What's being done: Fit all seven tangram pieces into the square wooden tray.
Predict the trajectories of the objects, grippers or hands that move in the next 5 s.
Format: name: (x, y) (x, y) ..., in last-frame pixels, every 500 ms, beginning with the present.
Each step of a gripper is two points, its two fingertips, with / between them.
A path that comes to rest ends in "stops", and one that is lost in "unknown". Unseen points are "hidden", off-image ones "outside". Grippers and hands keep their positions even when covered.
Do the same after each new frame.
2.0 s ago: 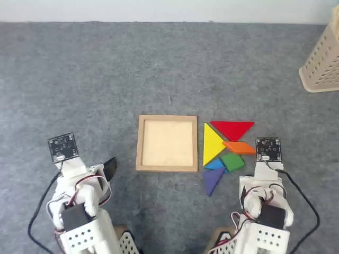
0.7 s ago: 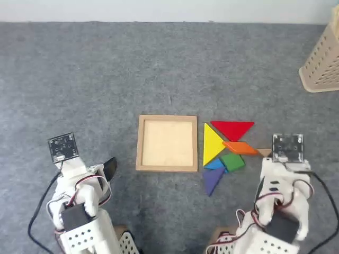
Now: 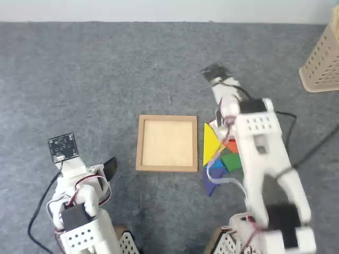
large red triangle: (233, 129) (233, 129) (236, 127) (243, 124) (244, 125) (245, 125) (246, 125) (246, 125) (245, 125) (244, 125) hidden
orange parallelogram: (239, 148) (239, 148) (244, 149) stops
right gripper: (227, 125)/(242, 117) (234, 137)/(244, 116) (236, 139)/(246, 117) (236, 134)/(252, 117) (237, 133)/(252, 118) (237, 132)/(252, 118) stops

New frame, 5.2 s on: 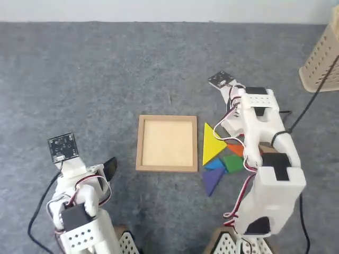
large red triangle: hidden hidden hidden (227, 127) (207, 133) (191, 138) (190, 137) (185, 132) (174, 130) (168, 130) (169, 131)
right gripper: (237, 131)/(250, 119) (233, 129)/(246, 118) (229, 128)/(242, 117) (220, 127)/(232, 117) (201, 128)/(214, 118) (186, 131)/(200, 122) (187, 142)/(200, 132) (181, 140)/(194, 129) (171, 138)/(184, 126) (175, 134)/(189, 124) (197, 134)/(212, 126)

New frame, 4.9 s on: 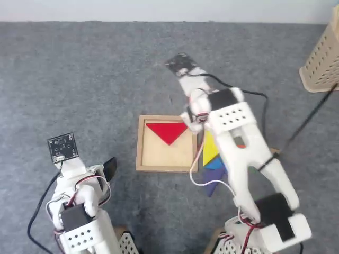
right gripper: (194, 131)/(209, 123) (207, 146)/(225, 139) (207, 145)/(226, 139) (207, 145)/(227, 139) (207, 144)/(226, 138) (207, 145)/(225, 139) (204, 146)/(224, 139) (203, 145)/(223, 138) (204, 145)/(222, 138) (204, 145)/(220, 138) (203, 144)/(218, 137)

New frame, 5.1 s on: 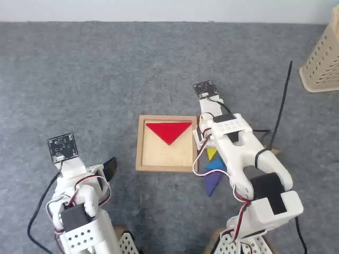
large red triangle: (169, 131) (158, 133) stops
large yellow triangle: (213, 139) (208, 134) (210, 134) (203, 135) (203, 135) (199, 136) (197, 137) hidden hidden (197, 148) (196, 148)
right gripper: (203, 144)/(217, 137) (205, 143)/(213, 138) (211, 142)/(216, 138) (205, 146)/(212, 141) (190, 156)/(203, 148) (193, 150)/(206, 143) (194, 146)/(207, 139) (185, 150)/(198, 143) (180, 153)/(191, 145) (185, 134)/(195, 129) (179, 132)/(188, 127)

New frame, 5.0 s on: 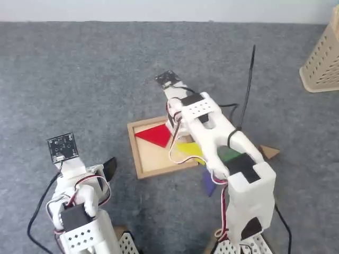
square wooden tray: (162, 146) (176, 143) (188, 148) (188, 148) (187, 148) (185, 148) stops
large red triangle: (158, 134) (174, 131) (186, 135) (186, 136) (185, 136) (183, 136) (181, 137) stops
large yellow triangle: (196, 148) (209, 147) (219, 151) (218, 151) (217, 148) (216, 145) (198, 148) (198, 149) (197, 150) (197, 152) (198, 153)
green square: (229, 158) (234, 160) (242, 164) (242, 164) (242, 164) (242, 164) (242, 164) (242, 164) hidden hidden (242, 164)
small blue triangle: hidden (219, 168) (228, 175) (228, 175) (228, 175) (228, 175) (228, 175) (228, 175) (228, 175) hidden (228, 175)
purple triangle: (212, 179) (214, 181) (219, 186) stops
right gripper: (179, 132)/(188, 127) (198, 130)/(207, 126) (213, 135)/(221, 132) (223, 136)/(232, 134) (220, 137)/(228, 135) (217, 138)/(225, 135) (194, 139)/(202, 136) (185, 145)/(192, 142) (181, 154)/(188, 151) (178, 157)/(185, 154) (194, 137)/(201, 134)

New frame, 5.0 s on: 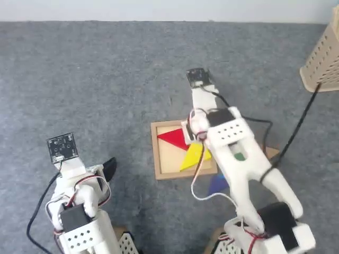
large yellow triangle: (198, 153) (197, 154) (197, 155) (197, 156) (198, 157) (197, 157) (194, 158) stops

